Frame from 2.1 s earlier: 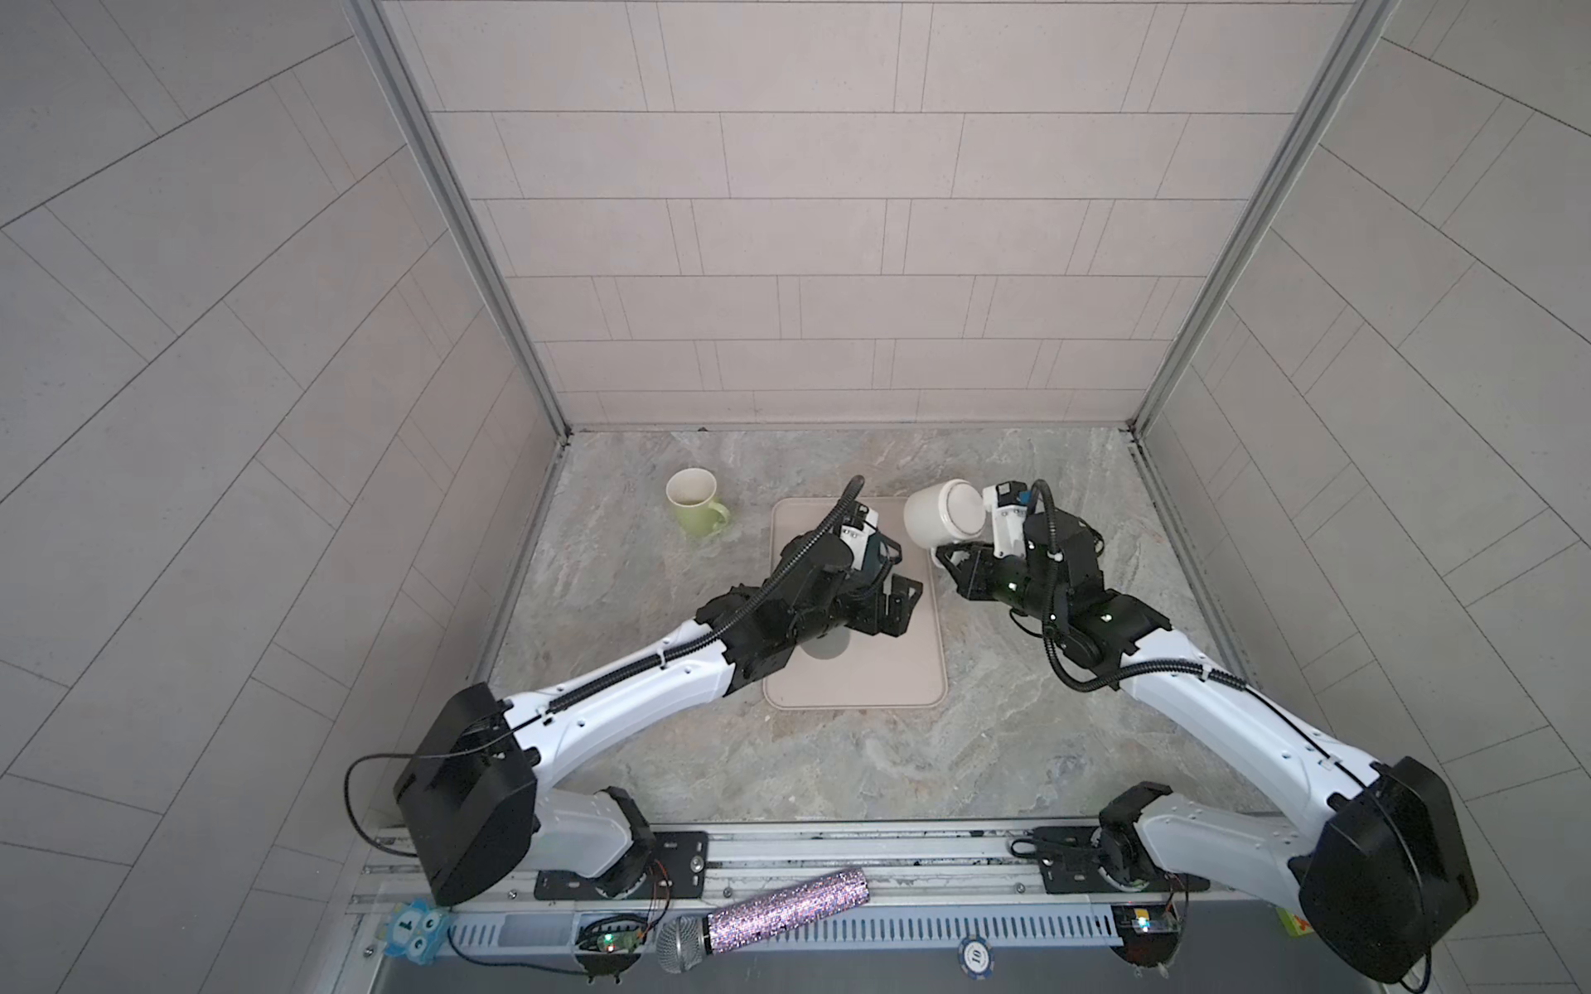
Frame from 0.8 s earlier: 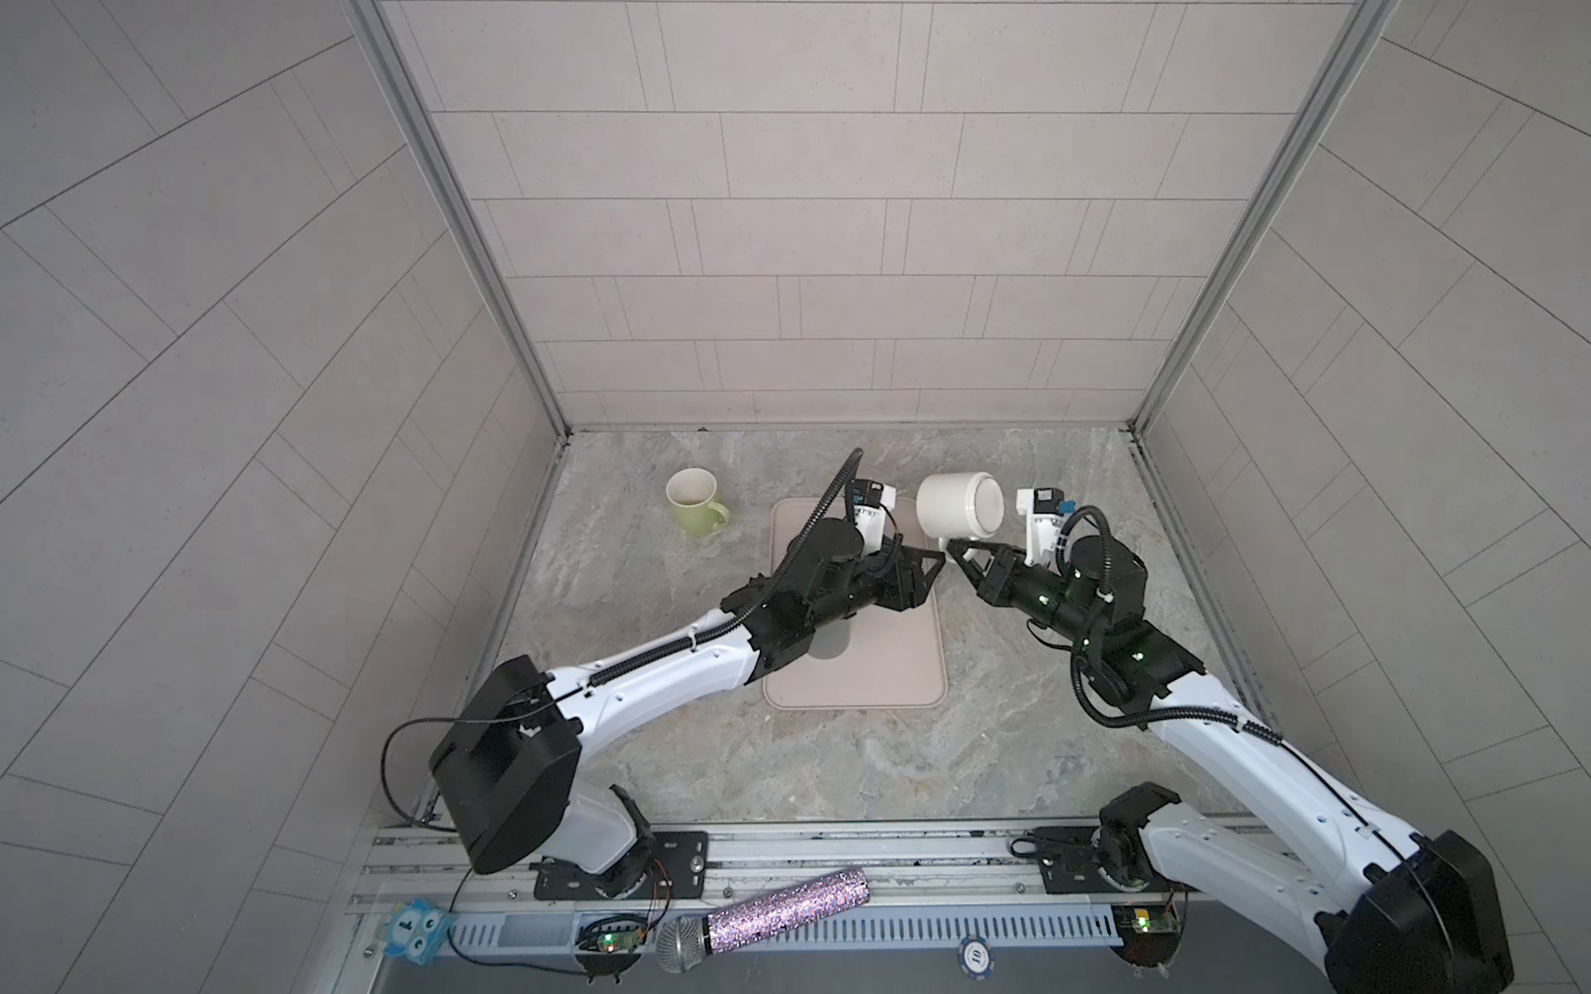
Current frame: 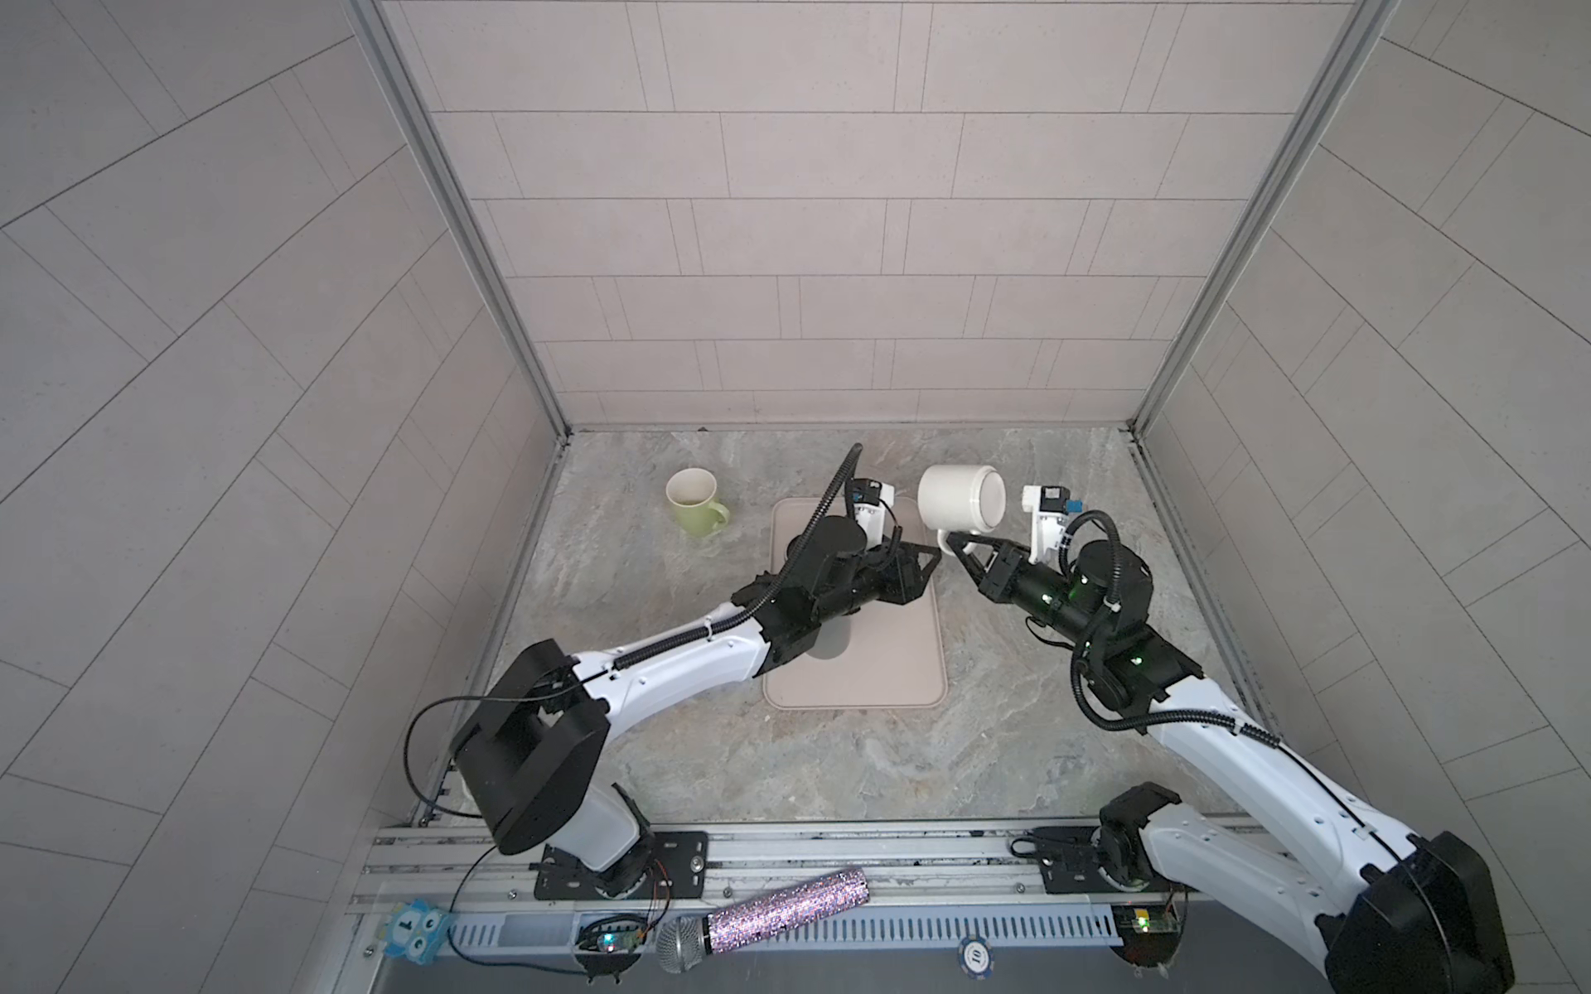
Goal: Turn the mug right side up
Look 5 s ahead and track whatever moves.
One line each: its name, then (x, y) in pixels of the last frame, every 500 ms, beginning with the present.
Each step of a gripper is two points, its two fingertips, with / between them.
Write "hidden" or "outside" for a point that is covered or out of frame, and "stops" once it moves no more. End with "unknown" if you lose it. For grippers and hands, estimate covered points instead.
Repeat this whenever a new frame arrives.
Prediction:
white mug with red interior: (960, 499) (952, 509) (952, 504) (952, 506) (951, 505) (950, 499) (951, 487) (945, 487) (927, 512) (930, 569) (916, 584)
left gripper: (942, 552)/(930, 547) (942, 549)/(930, 542) (942, 544)/(930, 537) (940, 542)/(928, 535) (940, 542)/(927, 534) (940, 536)/(927, 529) (938, 524)/(926, 519) (930, 522)/(917, 517) (917, 544)/(902, 539) (895, 547)/(873, 532) (881, 561)/(860, 547)
right gripper: (947, 539)/(960, 532) (945, 554)/(957, 544) (942, 547)/(955, 539) (940, 547)/(953, 539) (940, 547)/(952, 539) (940, 541)/(952, 534) (938, 529)/(950, 522) (927, 529)/(940, 522) (915, 552)/(930, 544) (922, 609)/(940, 596) (915, 617)/(931, 605)

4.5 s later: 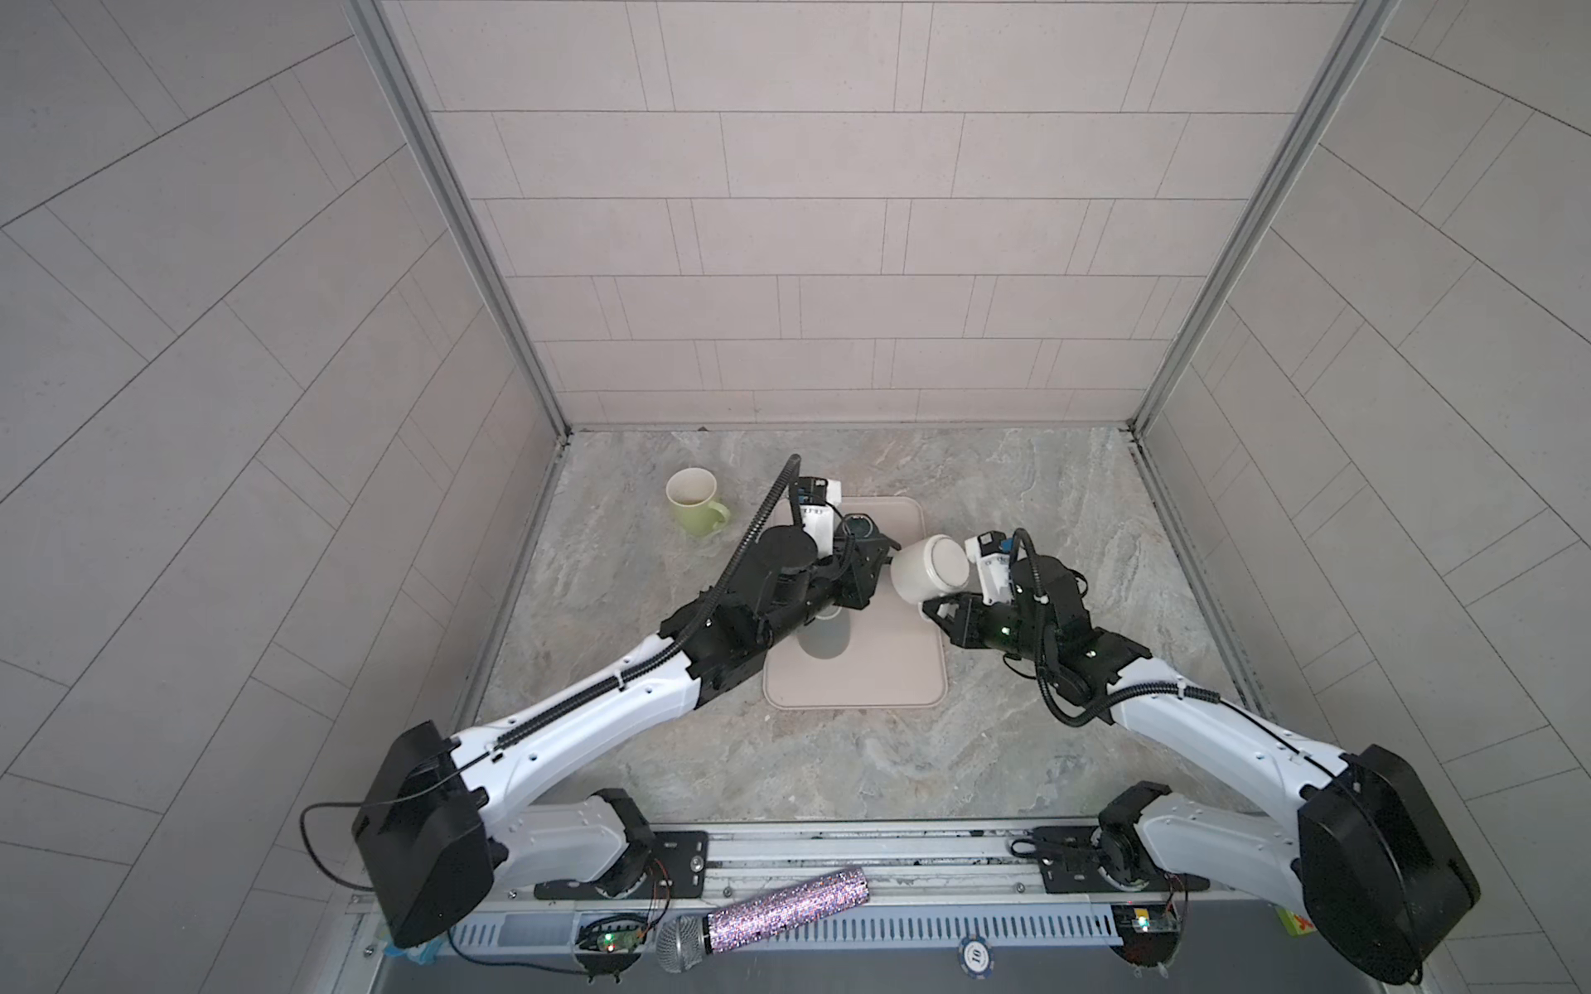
white mug with red interior: (930, 569) (916, 584) (903, 598) (897, 604) (897, 602) (903, 595) (941, 598) (1081, 645) (1183, 714) (1205, 732) (1206, 733)
left gripper: (895, 547)/(873, 532) (881, 561)/(860, 547) (868, 576)/(848, 563) (863, 583)/(843, 571) (863, 584)/(843, 572) (865, 582)/(845, 570) (875, 581)/(849, 569) (870, 589)/(844, 575) (882, 587)/(857, 575) (889, 588)/(864, 574) (912, 584)/(888, 561)
right gripper: (922, 609)/(940, 596) (915, 617)/(931, 605) (908, 625)/(923, 613) (905, 629)/(920, 616) (901, 627)/(916, 614) (910, 614)/(927, 604) (914, 583)/(930, 593) (931, 571)/(940, 591) (1010, 549)/(1018, 570) (1057, 570)/(1057, 594) (1115, 608)/(1108, 631)

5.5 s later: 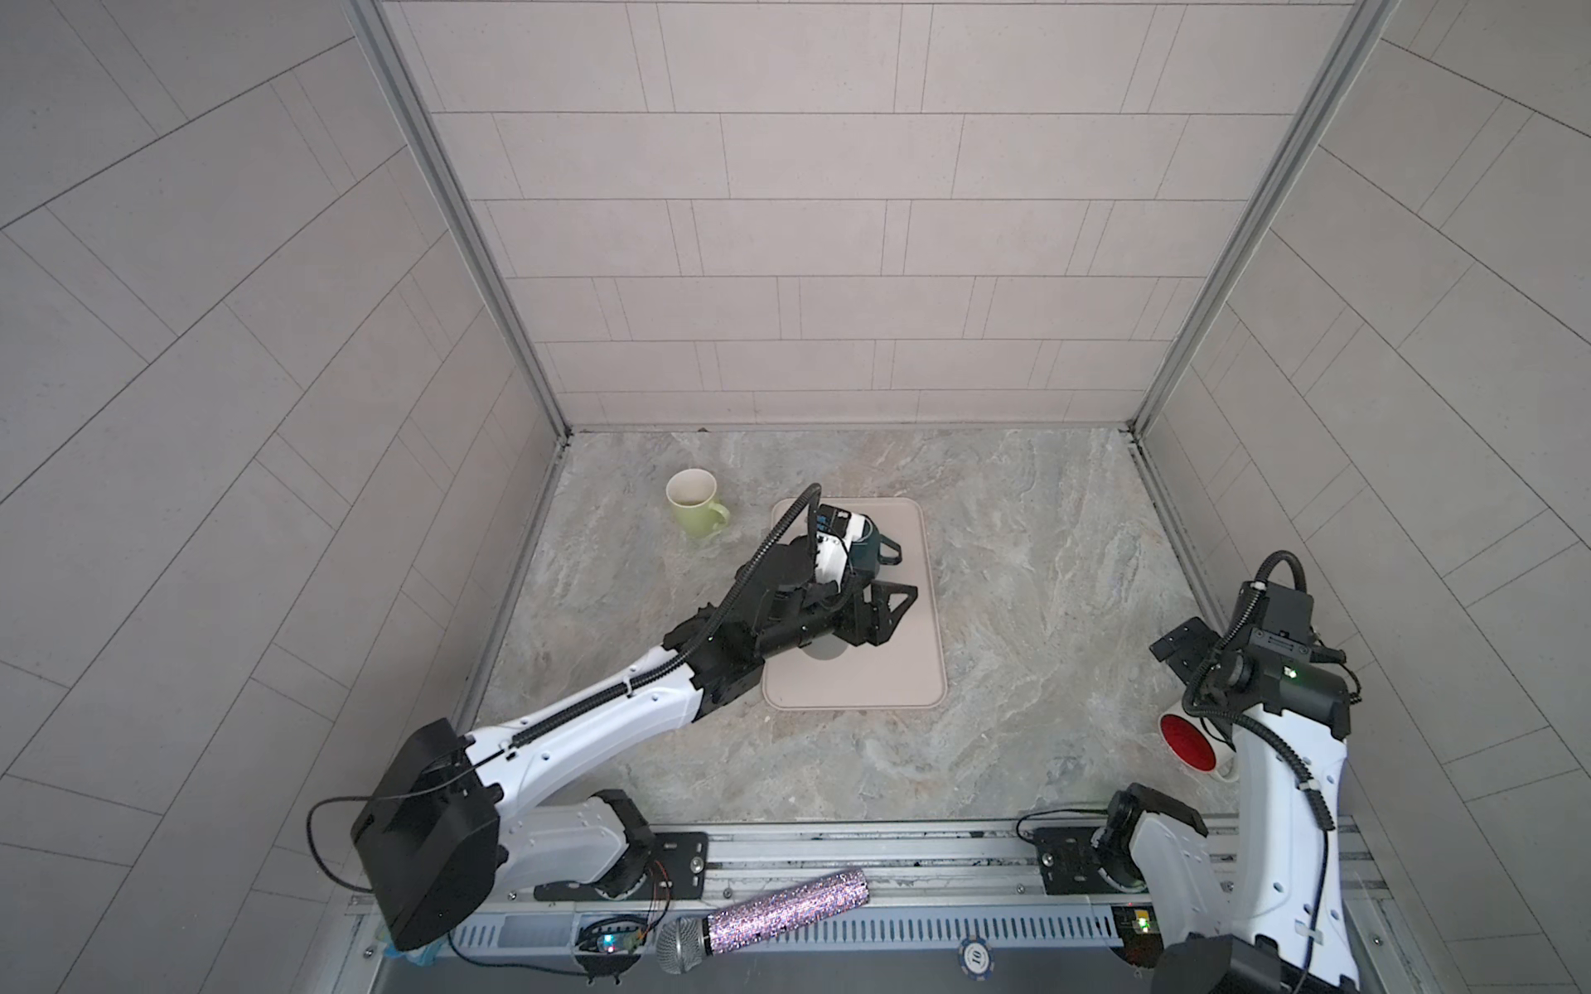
white mug with red interior: (1206, 733) (1206, 733) (1205, 731) (1196, 717) (1157, 677) (1080, 621) (1000, 588) (975, 595) (944, 599) (907, 610) (895, 613)
left gripper: (917, 591)/(892, 569) (924, 635)/(882, 608) (914, 639)/(870, 611) (910, 638)/(864, 611) (907, 636)/(860, 611) (896, 634)/(850, 612) (882, 627)/(841, 613) (872, 620)/(836, 609) stops
right gripper: (1163, 641)/(1156, 659) (1174, 661)/(1183, 695) (1173, 670)/(1192, 712) (1157, 670)/(1192, 723) (1114, 650)/(1167, 706) (1044, 611)/(1098, 648) (968, 590)/(1027, 613) (945, 593)/(1003, 620) (916, 596)/(971, 623) (880, 609)/(935, 630) (889, 594)/(931, 609)

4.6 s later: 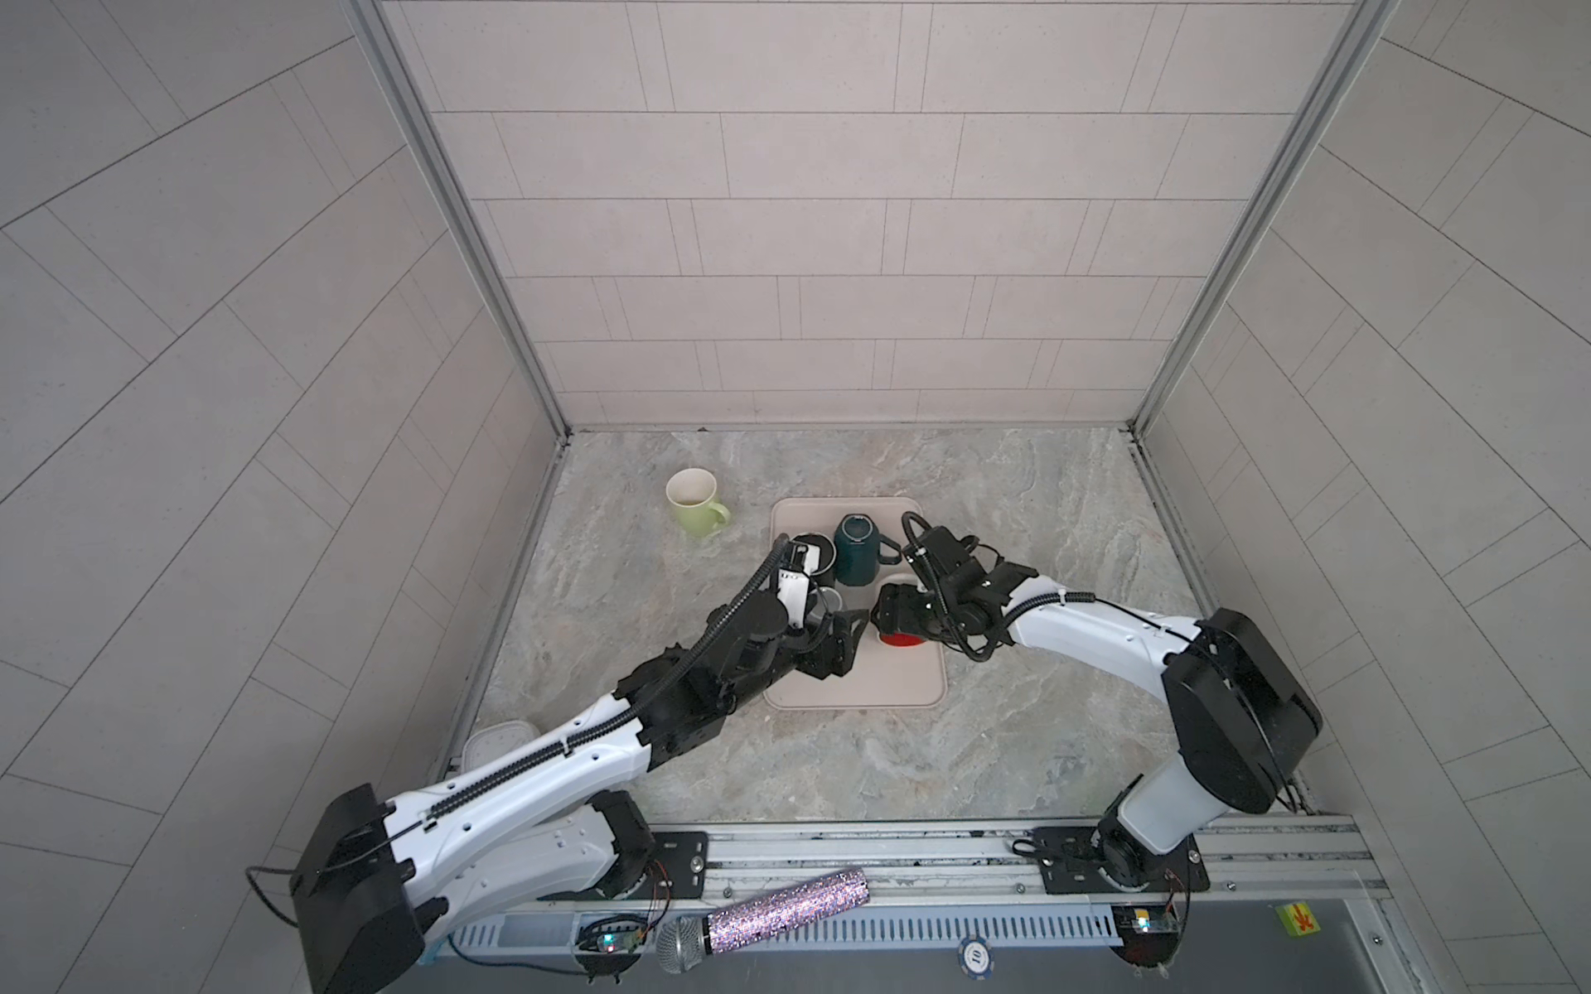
white mug with red interior: (902, 611) (894, 614) (885, 616) (884, 616) (879, 616) (873, 616) (868, 615) (872, 615) (882, 597) (889, 588) (895, 579)
left gripper: (870, 614)/(835, 606) (864, 610)/(832, 603) (858, 606)/(828, 599) (876, 618)/(847, 603) (887, 625)/(860, 605) (885, 624)/(860, 604) (887, 624)/(863, 604) (886, 624)/(864, 604) (893, 625)/(872, 605) (921, 619)/(892, 601) (938, 626)/(911, 604)
right gripper: (875, 611)/(930, 631) (891, 591)/(931, 605) (907, 572)/(932, 579) (904, 586)/(925, 594) (895, 592)/(914, 601) (886, 594)/(904, 603) (888, 600)/(906, 610) (895, 601)/(912, 611) (910, 588)/(922, 598) (920, 585)/(933, 595) (931, 580)/(942, 591)

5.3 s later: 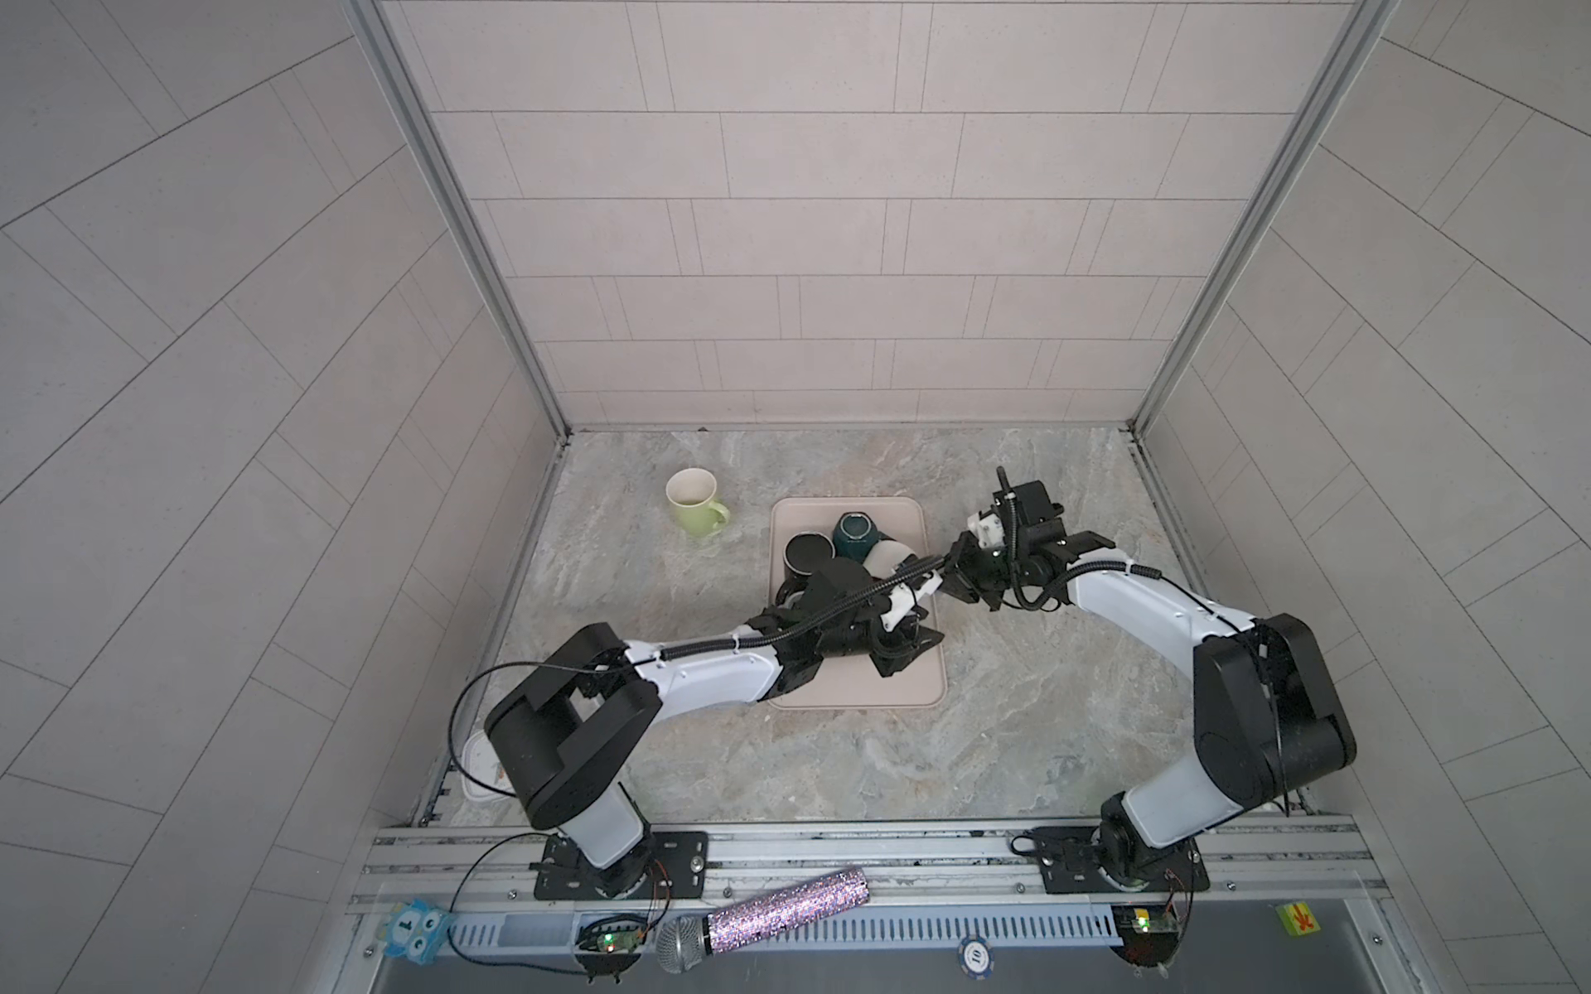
white mug with red interior: (897, 574) (899, 573) (900, 571) (901, 570) (905, 575) (909, 578) (912, 581) (909, 585) (906, 591) hidden (974, 589)
left gripper: (945, 636)/(922, 609) (936, 649)/(921, 614) (931, 660)/(921, 620) (937, 666)/(925, 625) (946, 675)/(935, 628) (953, 672)/(937, 626) (961, 669)/(939, 624) (965, 663)/(941, 620) (967, 655)/(944, 614) (982, 616)/(955, 586) (1019, 586)/(992, 552)
right gripper: (937, 577)/(947, 589) (939, 574)/(949, 588) (940, 571)/(950, 586) (941, 569)/(951, 584) (945, 569)/(955, 587) (947, 567)/(957, 588) (949, 565)/(959, 589) (938, 559)/(961, 589) (953, 558)/(980, 589) (999, 559)/(1017, 579) (1037, 569)/(1049, 591)

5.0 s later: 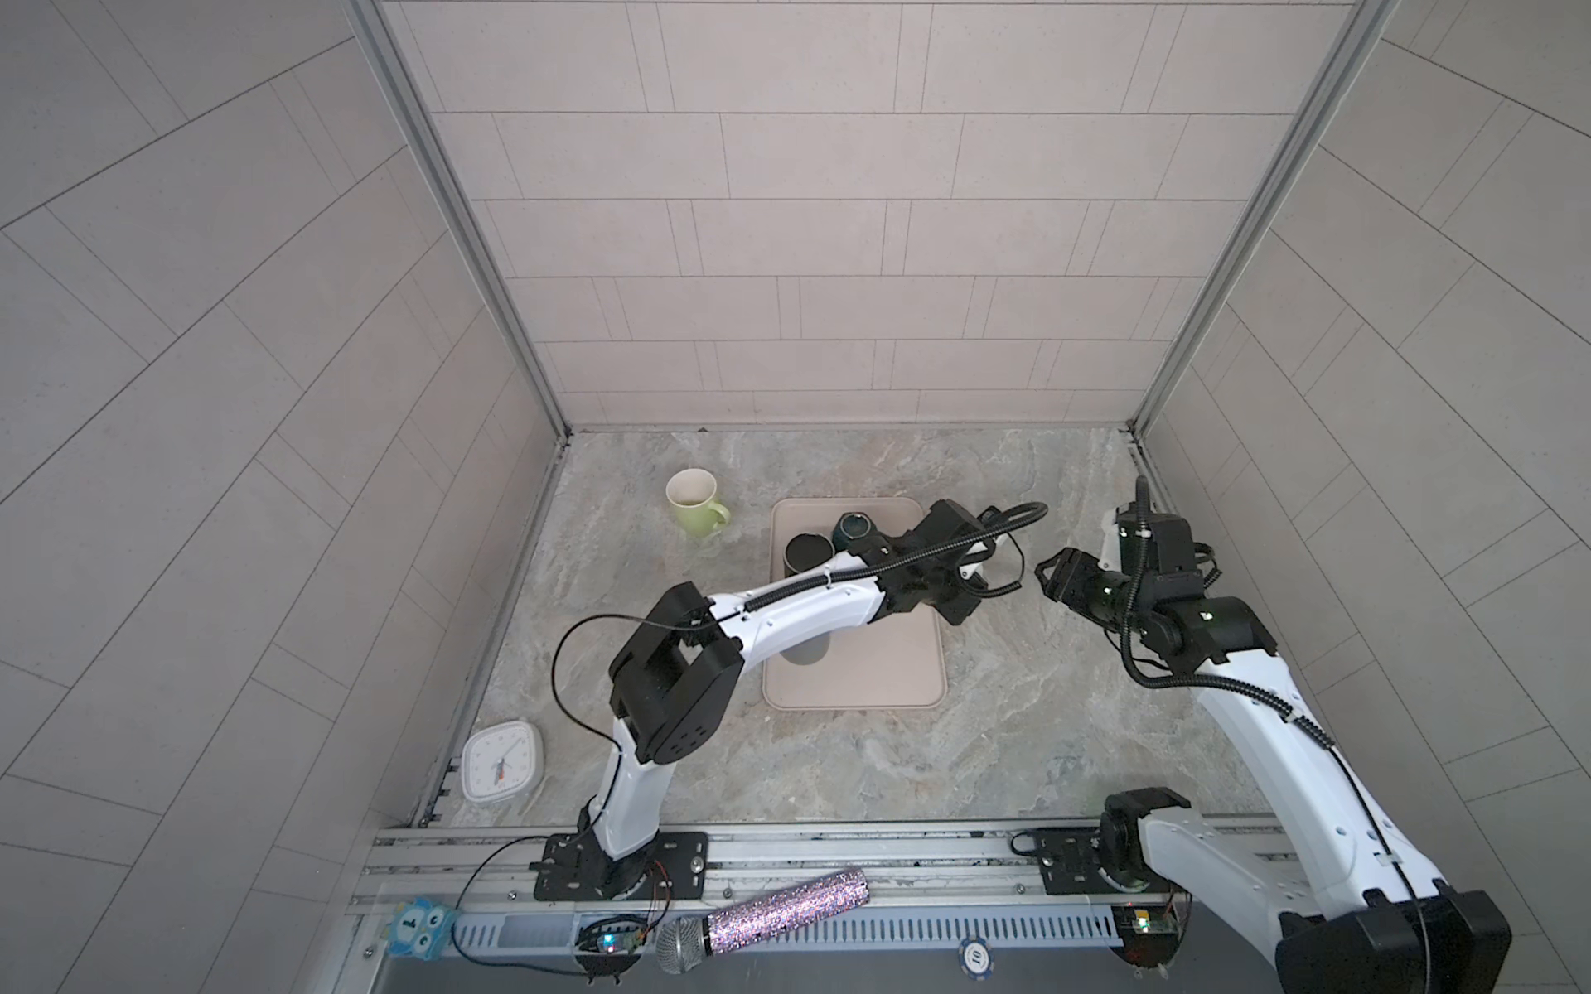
white mug with red interior: (974, 589) (1039, 606) (1050, 605) (1047, 598) (1025, 590) (1012, 590) stops
left gripper: (1019, 586)/(992, 552) (1024, 579)/(997, 544) (990, 593)/(961, 563) (952, 608)/(924, 584) (926, 619)/(900, 601) (917, 620)/(893, 607) stops
right gripper: (1037, 569)/(1049, 591) (1039, 579)/(1051, 601) (1033, 582)/(1069, 606) (1018, 582)/(1067, 610) (980, 573)/(1028, 604) (955, 572)/(997, 601) (963, 586)/(991, 612) (967, 594)/(985, 619) stops

